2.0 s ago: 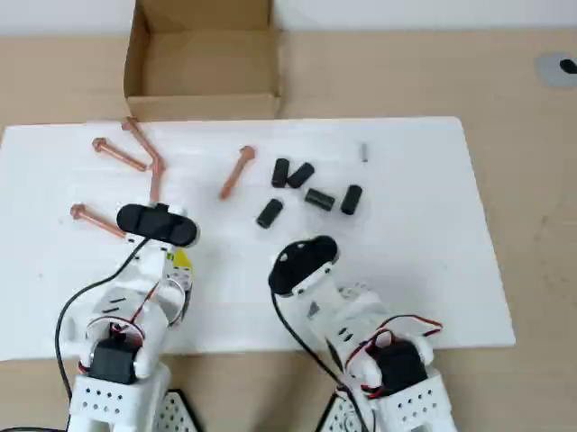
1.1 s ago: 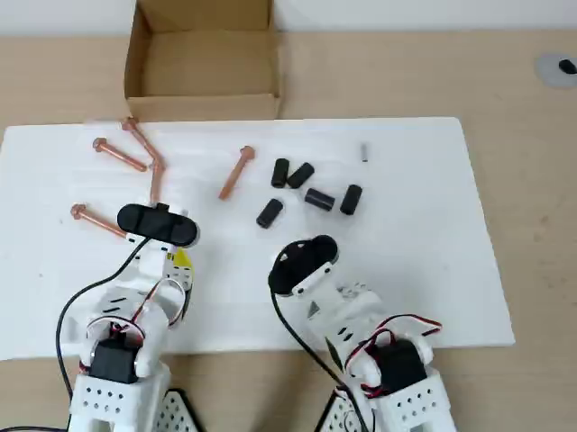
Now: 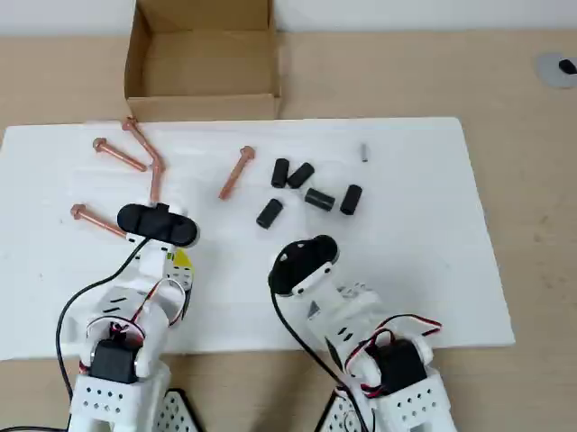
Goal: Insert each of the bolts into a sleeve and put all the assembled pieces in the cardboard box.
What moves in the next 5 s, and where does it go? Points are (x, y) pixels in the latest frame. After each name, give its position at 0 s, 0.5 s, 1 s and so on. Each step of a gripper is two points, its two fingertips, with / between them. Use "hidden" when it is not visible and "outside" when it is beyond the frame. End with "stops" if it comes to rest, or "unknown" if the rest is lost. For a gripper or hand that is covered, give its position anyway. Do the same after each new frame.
copper-colored bolt: (100, 222) (100, 222) (100, 222) (100, 222) (100, 222) (100, 222) (100, 222) (100, 222) (100, 226) (99, 230) (98, 235)
left gripper: (175, 247)/(181, 247) (175, 247)/(181, 247) (175, 247)/(181, 247) (175, 247)/(181, 247) (175, 248)/(182, 249) (162, 249)/(170, 244) (128, 247)/(139, 229) (93, 245)/(108, 214) (86, 243)/(99, 216) (85, 242)/(95, 222) (85, 240)/(91, 227)
right gripper: (303, 271)/(309, 266) (303, 271)/(309, 266) (303, 271)/(309, 266) (303, 271)/(309, 266) (303, 271)/(309, 266) (303, 260)/(311, 254) (304, 231)/(316, 224) (305, 203)/(320, 193) (305, 197)/(321, 187) stops

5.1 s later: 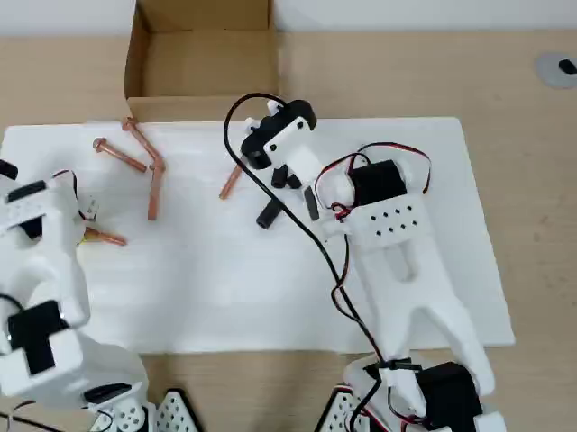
copper-colored bolt: (98, 236) (92, 223) (85, 211) (73, 220) (67, 237) (68, 250) (69, 251) (69, 248) (69, 233) (69, 218) (100, 206)
left gripper: (85, 239)/(90, 229) (78, 223)/(84, 214) (71, 207)/(78, 199) (65, 215)/(75, 209) (64, 231)/(75, 227) (65, 243)/(77, 239) (65, 243)/(77, 239) (64, 240)/(76, 235) (57, 222)/(69, 217) (50, 205)/(62, 199) (80, 190)/(92, 184)
right gripper: (305, 195)/(321, 185) (296, 198)/(313, 188) (287, 201)/(304, 190) (266, 209)/(291, 199) (254, 212)/(284, 204) (253, 208)/(285, 202) (257, 211)/(282, 205) (260, 212)/(279, 206) (256, 207)/(274, 197) (251, 202)/(270, 188) (238, 224)/(256, 210)

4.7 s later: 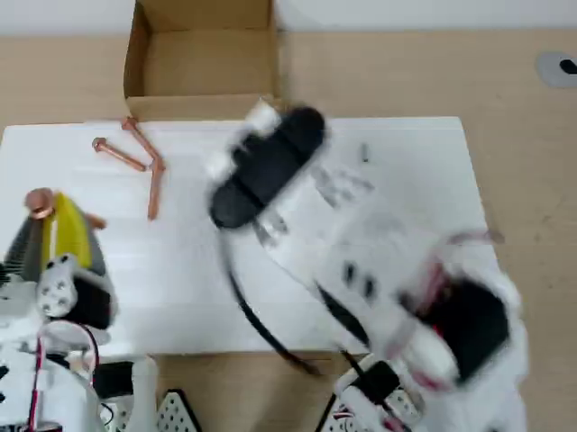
copper-colored bolt: (68, 212) (121, 201) (151, 201) (161, 208) (184, 224) (197, 229) (176, 214) (180, 210) (191, 208) (195, 212) (201, 221)
black sleeve: hidden (229, 247) (224, 245) (218, 243) (219, 243) (219, 243) (218, 243) (218, 243) stops
left gripper: (47, 198)/(59, 192) (102, 185)/(115, 180) (134, 185)/(147, 180) (143, 193)/(159, 185) (170, 208)/(185, 203) (187, 209)/(200, 205) (166, 194)/(178, 189) (168, 189)/(181, 184) (179, 188)/(192, 182) (183, 190)/(196, 185) (187, 197)/(203, 194)
right gripper: (250, 200)/(269, 185) (230, 241)/(248, 226) (217, 253)/(235, 237) (208, 251)/(228, 234) stops

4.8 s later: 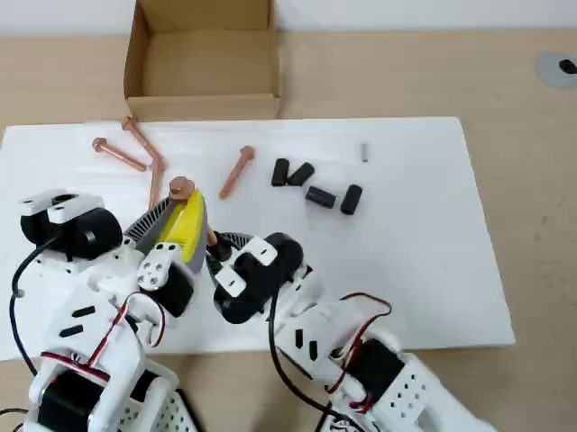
copper-colored bolt: (197, 214) (208, 231) (220, 247) (237, 229) (245, 160) hidden hidden hidden (246, 84) stops
black sleeve: (220, 247) hidden hidden hidden hidden hidden hidden hidden hidden (251, 92) (251, 92)
left gripper: (184, 193)/(197, 188) (192, 205)/(212, 203) (200, 217)/(227, 219) (186, 219)/(221, 220) (121, 189)/(157, 183) (98, 189)/(122, 181) (106, 197)/(129, 190) (99, 187)/(124, 178) (80, 159)/(108, 144) (93, 158)/(115, 134) (98, 158)/(117, 136)
right gripper: (209, 255)/(229, 237) (211, 254)/(230, 236) (212, 252)/(231, 234) (224, 226)/(243, 210) (231, 147)/(250, 135) (232, 73)/(249, 66) (242, 84)/(259, 78) (245, 90)/(270, 82) (253, 107)/(282, 98) (255, 119)/(284, 108) (255, 119)/(284, 108)

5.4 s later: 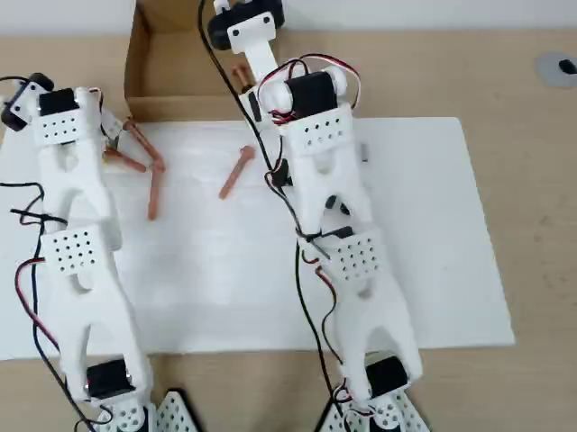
copper-colored bolt: (119, 155) (123, 158) (112, 161) (95, 129) (93, 148) (92, 167) (91, 185) (90, 188) (89, 189) stops
left gripper: (103, 158)/(120, 139) (110, 160)/(122, 147) (112, 166)/(118, 159) (89, 129)/(96, 121) (89, 149)/(98, 142) (88, 169)/(100, 163) (89, 188)/(101, 182) (88, 191)/(100, 185) (87, 192)/(99, 185) stops
right gripper: (255, 119)/(284, 108) (255, 119)/(284, 108) (255, 119)/(284, 108) (255, 119)/(284, 108) (254, 140)/(284, 131) (252, 161)/(284, 154) (251, 166)/(284, 160) (264, 161)/(295, 156) (267, 170)/(296, 165) (268, 174)/(294, 170) (270, 172)/(288, 170)

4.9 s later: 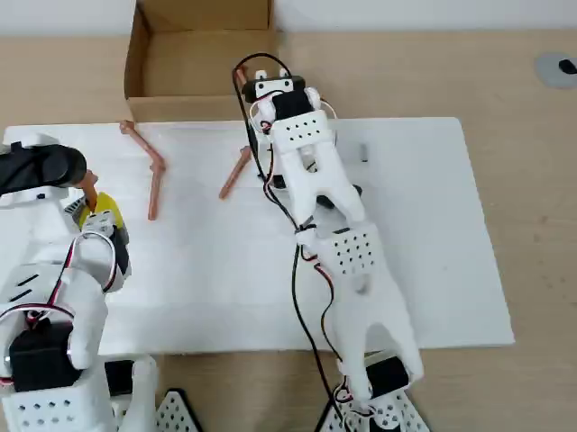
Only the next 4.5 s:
copper-colored bolt: (92, 195) (83, 186) (78, 183) (92, 183) (111, 204) (133, 239) (157, 240) (165, 232) (175, 218) (175, 204)
black sleeve: (279, 175) (279, 166) hidden hidden hidden (201, 260) (198, 257) (202, 251) (204, 244) (204, 242)
left gripper: (89, 198)/(102, 192) (79, 187)/(93, 181) (74, 181)/(88, 175) (88, 180)/(103, 174) (105, 198)/(121, 192) (124, 231)/(140, 224) (147, 231)/(163, 225) (155, 223)/(171, 217) (165, 208)/(180, 204) (165, 191)/(181, 189)
right gripper: (270, 174)/(288, 172) (270, 166)/(288, 164) (243, 142)/(264, 135) (242, 184)/(261, 172) (226, 239)/(244, 224) (195, 268)/(212, 251) (191, 266)/(209, 247) (193, 260)/(212, 242) (195, 253)/(215, 236) (194, 250)/(215, 233)

